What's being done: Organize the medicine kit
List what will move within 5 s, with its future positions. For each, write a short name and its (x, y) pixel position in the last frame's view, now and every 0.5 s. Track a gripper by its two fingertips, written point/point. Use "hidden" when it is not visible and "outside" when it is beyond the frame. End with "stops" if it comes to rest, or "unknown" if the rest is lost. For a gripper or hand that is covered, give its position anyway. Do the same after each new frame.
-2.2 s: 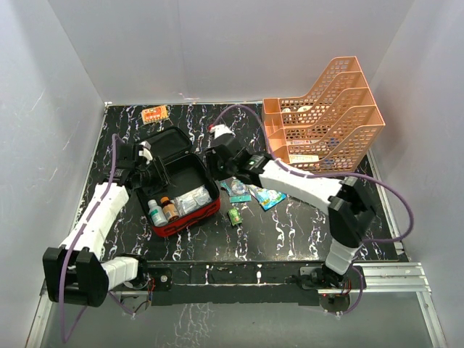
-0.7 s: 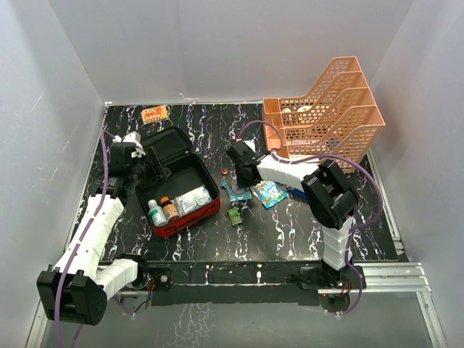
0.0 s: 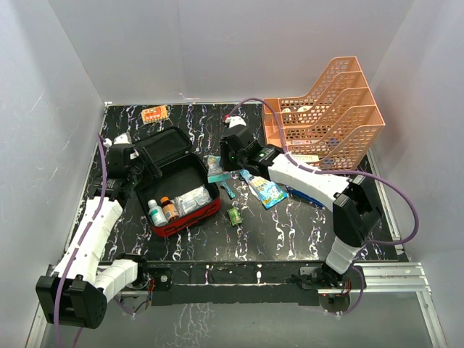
clear bag with teal strip: (217, 169) (198, 191) (194, 198) stops
left gripper: (161, 176)/(151, 183) (160, 177)/(149, 184) (165, 182)/(152, 188) (170, 184)/(157, 190) (171, 181)/(159, 188) (170, 178)/(159, 186) (170, 178)/(158, 186) (163, 180)/(152, 188) (155, 187)/(145, 194) (154, 191)/(144, 197) (154, 192)/(144, 198)
right gripper: (223, 170)/(225, 170) (200, 186)/(205, 185) (194, 198)/(201, 195) (195, 202)/(203, 199) (209, 208)/(220, 205) (228, 218)/(241, 215) (229, 219)/(241, 216) (232, 218)/(242, 215) (223, 200)/(235, 200) (226, 205)/(239, 204) (231, 214)/(244, 212)

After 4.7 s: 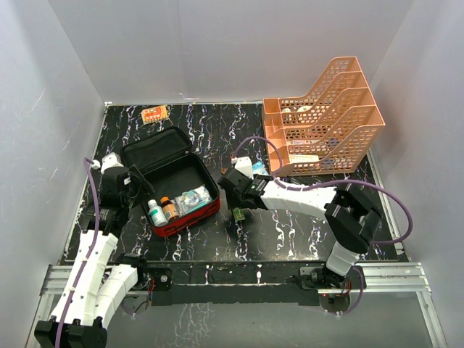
small green box: (238, 214) (239, 214) (239, 213) (231, 199) (197, 173) (194, 175) stops
right gripper: (230, 210)/(244, 209) (231, 217)/(245, 214) (234, 215)/(244, 213) (226, 201)/(237, 199) (193, 175)/(202, 172) (190, 178)/(199, 174) (187, 181)/(197, 177) (186, 180)/(199, 176) (208, 173)/(219, 172) (221, 186)/(232, 184) (225, 191)/(234, 189)

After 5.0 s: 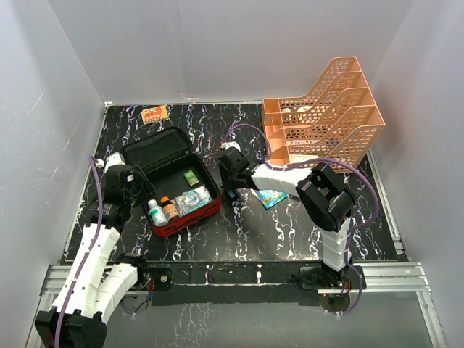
small teal sachet: (228, 190) (229, 190) (228, 188) (209, 184) (190, 180) (176, 177) (178, 178) stops
right gripper: (225, 191)/(234, 189) (227, 191)/(233, 189) (227, 189)/(231, 188) (208, 186)/(213, 185) (189, 183)/(194, 181) (176, 181)/(180, 178) (177, 181)/(183, 178) (178, 181)/(185, 178) (192, 180)/(202, 178) (209, 179)/(220, 177) (218, 177)/(229, 175)

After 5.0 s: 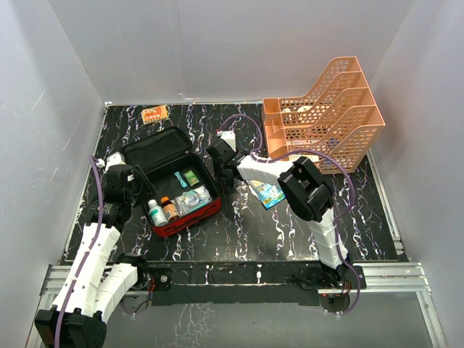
white bottle with teal label: (157, 213) (157, 213) (157, 213) (157, 213) (157, 213) (157, 213) (157, 213) (157, 213) (157, 213) (162, 214) (170, 214)
brown bottle with orange cap: (170, 210) (170, 210) (170, 210) (170, 210) (170, 210) (170, 210) (170, 210) (170, 210) (170, 210) (175, 210) (182, 210)
clear pack of white gauze: (193, 200) (193, 200) (193, 200) (193, 200) (193, 200) (193, 200) (193, 200) (193, 200) (193, 200) (198, 200) (204, 199)
clear bag with teal strip: (195, 200) (195, 200) (195, 200) (195, 200) (195, 200) (195, 200) (195, 200) (195, 200) (195, 200) (200, 200) (206, 199)
left gripper: (156, 192)/(144, 199) (156, 192)/(144, 199) (156, 192)/(145, 199) (155, 193)/(144, 199) (149, 196)/(140, 201) (149, 196)/(140, 202) (147, 182)/(138, 189) (150, 161)/(141, 168) (150, 159)/(140, 167) (146, 157)/(138, 166) (142, 156)/(136, 165)
right gripper: (218, 178)/(229, 175) (220, 175)/(227, 174) (215, 174)/(221, 173) (193, 173)/(200, 171) (172, 181)/(178, 180) (170, 185)/(176, 184) (168, 186)/(178, 184) (189, 182)/(199, 180) (204, 195)/(212, 193) (214, 196)/(221, 193) (222, 191)/(229, 189)

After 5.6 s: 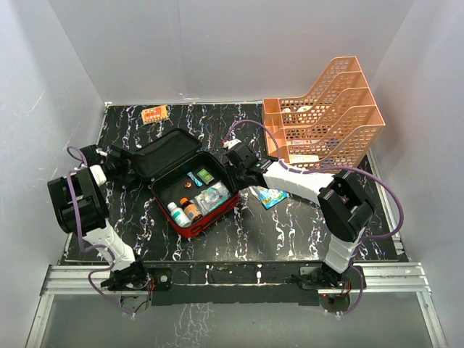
red medicine case with black lid: (186, 182) (183, 176) (180, 171) (180, 167) (182, 166) (184, 166) (184, 167) (183, 171) (181, 175) stops
white bottle with teal label: (179, 215) (179, 215) (179, 215) (179, 215) (180, 214) (180, 214) (180, 215) (181, 219) (182, 223) stops
left gripper: (136, 155)/(133, 163) (133, 140)/(128, 149) (131, 126)/(123, 135) (134, 120)/(124, 129) (145, 120)/(136, 125) (153, 119)/(145, 123) (153, 121)/(145, 126) (149, 128)/(142, 134) (145, 135)/(138, 142) (148, 139)/(141, 147) (153, 143)/(146, 151)
right gripper: (232, 186)/(239, 183) (233, 185)/(241, 182) (235, 183)/(243, 181) (240, 181)/(250, 180) (243, 178)/(254, 177) (245, 176)/(256, 175) (246, 178)/(257, 177) (247, 183)/(259, 180) (249, 188)/(261, 184) (251, 189)/(260, 184) (251, 182)/(256, 179)

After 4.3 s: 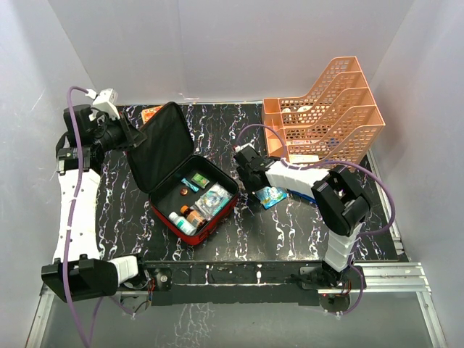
white bottle with teal label: (183, 224) (184, 225) (184, 225) (184, 225) (188, 223) (194, 219) (197, 215) stops
brown bottle with orange cap: (194, 217) (194, 217) (194, 217) (194, 217) (197, 215) (202, 210) (204, 206) stops
clear pack of white gauze: (212, 202) (213, 202) (213, 202) (213, 202) (214, 198) (215, 191) (215, 186) stops
clear bag with teal strip: (215, 201) (215, 201) (215, 202) (215, 202) (216, 198) (218, 190) (218, 184) stops
small green box: (200, 181) (201, 181) (202, 181) (202, 181) (200, 179) (197, 176) (194, 173) stops
long light-blue packet: (263, 186) (261, 181) (258, 167) (251, 155) (244, 153) (239, 150) (223, 141) (195, 128) (167, 118) (161, 118) (157, 124)
left gripper: (146, 137)/(139, 145) (151, 141)/(144, 149) (156, 141)/(148, 148) (159, 139)/(150, 145) (154, 138)/(146, 145) (145, 137)/(138, 143) (144, 136)/(137, 143) (149, 138)/(142, 144) (147, 140)/(140, 146) (146, 143)/(139, 148) (145, 144)/(138, 149)
right gripper: (252, 192)/(261, 186) (251, 185)/(258, 181) (250, 170)/(254, 167) (246, 158)/(249, 155) (239, 155)/(242, 152) (235, 151)/(238, 148) (220, 142)/(222, 139) (193, 129)/(195, 126) (166, 120)/(168, 117) (160, 119)/(161, 117) (157, 125)/(158, 123)

